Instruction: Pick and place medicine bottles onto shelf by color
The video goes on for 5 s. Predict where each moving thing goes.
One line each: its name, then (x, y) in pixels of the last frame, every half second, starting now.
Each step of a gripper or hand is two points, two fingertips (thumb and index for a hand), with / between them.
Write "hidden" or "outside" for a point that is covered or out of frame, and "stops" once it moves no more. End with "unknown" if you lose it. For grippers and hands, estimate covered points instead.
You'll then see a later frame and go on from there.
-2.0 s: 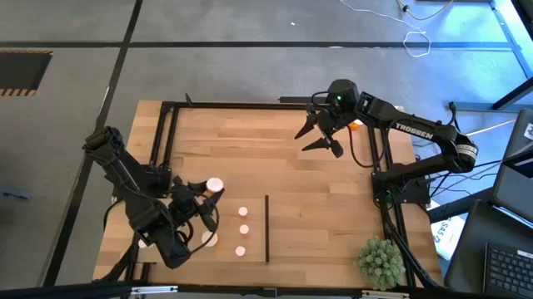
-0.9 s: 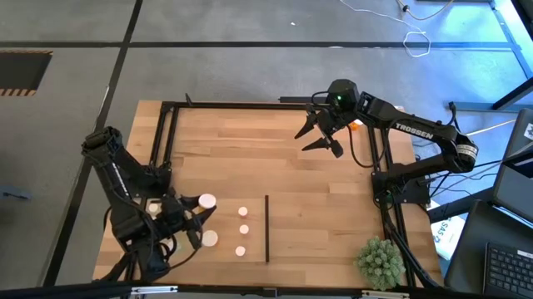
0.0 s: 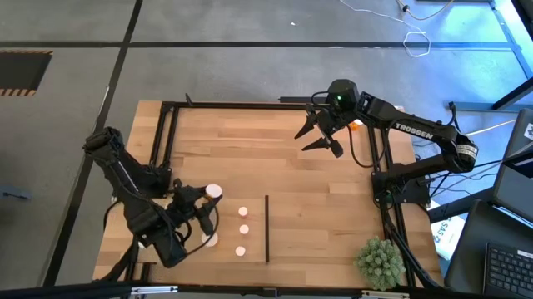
large orange bottle with white cap: (211, 194) (201, 194) (197, 189) (197, 187) (200, 180) (205, 179) (207, 189) (211, 199) (215, 203) (218, 208) (220, 210)
robot's left gripper: (217, 187)/(223, 196) (211, 190)/(216, 199) (208, 185)/(210, 195) (208, 187)/(206, 197) (208, 181)/(204, 191) (213, 171)/(210, 180) (214, 189)/(208, 198) (219, 200)/(213, 208) (224, 210)/(217, 217) stops

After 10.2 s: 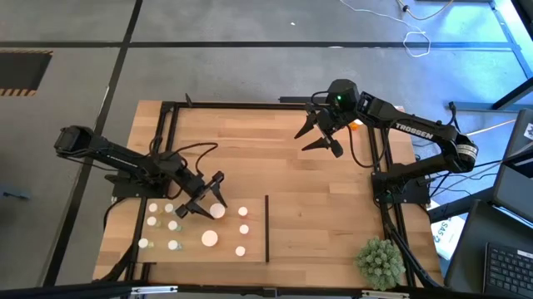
robot's left gripper: (226, 207)/(215, 219) (226, 201)/(214, 213) (226, 192)/(216, 204) (234, 185)/(225, 195) (222, 188)/(217, 198) (224, 199)/(218, 208) (229, 206)/(223, 214) (227, 208)/(221, 216) (223, 212)/(218, 219) (225, 208)/(219, 216) (232, 182)/(228, 192)

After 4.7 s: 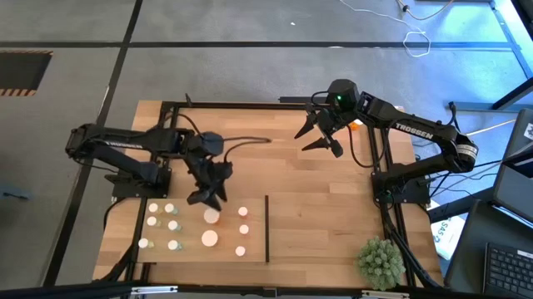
robot's left gripper: (227, 203)/(221, 212) (235, 169)/(232, 179) (234, 139)/(235, 147) (227, 136)/(229, 143) (215, 154)/(214, 161) (226, 140)/(226, 147) (234, 119)/(236, 126) (240, 120)/(241, 128) (246, 118)/(245, 128) (241, 107)/(243, 118) (241, 107)/(243, 118)
robot's right gripper: (301, 149)/(294, 138) (301, 149)/(294, 138) (306, 151)/(298, 140) (300, 145)/(294, 133) (295, 143)/(290, 131) (297, 114)/(301, 108) (336, 104)/(347, 101) (345, 107)/(356, 106) (344, 105)/(355, 104) (342, 103)/(353, 102) (346, 111)/(357, 112)

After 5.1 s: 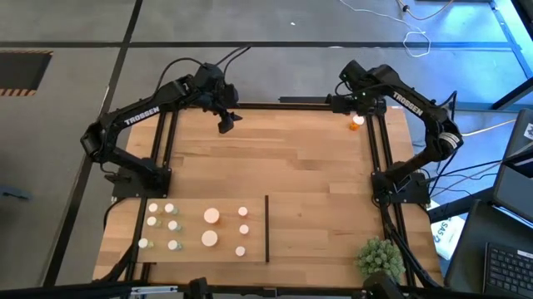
human hand: outside outside (356, 297)/(353, 292) (358, 295)/(362, 284) (359, 292)/(365, 280) (356, 290)/(361, 279) (358, 293)/(364, 283) (355, 296)/(360, 286) (354, 297)/(359, 290) (353, 294)/(359, 287) (352, 289)/(359, 279)
robot's right gripper: (347, 114)/(358, 115) (350, 118)/(366, 122) (348, 119)/(363, 129) (353, 117)/(364, 129) (355, 114)/(366, 126) (353, 115)/(364, 127) (354, 116)/(363, 125) (351, 117)/(360, 126) (350, 120)/(356, 125) (346, 118)/(354, 125) (352, 113)/(362, 124)

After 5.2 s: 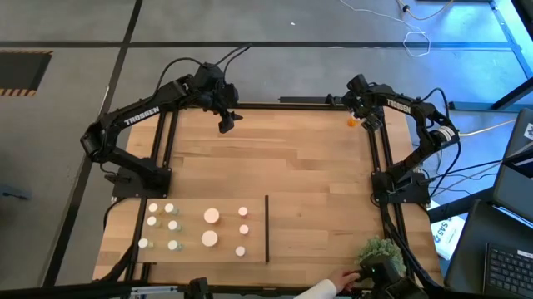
small orange bottle with white cap: (354, 120) (354, 120) (354, 120) (348, 121) (345, 123) (345, 124) (343, 124) (336, 125) (321, 116) (305, 108) (291, 108)
human hand: (352, 287)/(359, 276) (354, 287)/(361, 277) (351, 291)/(358, 282) (347, 295)/(352, 290) (345, 297)/(349, 295) outside outside outside outside outside outside
robot's right gripper: (353, 113)/(362, 124) (352, 113)/(360, 122) (351, 114)/(358, 122) (344, 118)/(353, 123) (341, 120)/(350, 124) (341, 122)/(351, 126) (341, 123)/(351, 126) (332, 125)/(342, 124) (316, 120)/(325, 118) (301, 110)/(309, 106) (287, 113)/(295, 107)

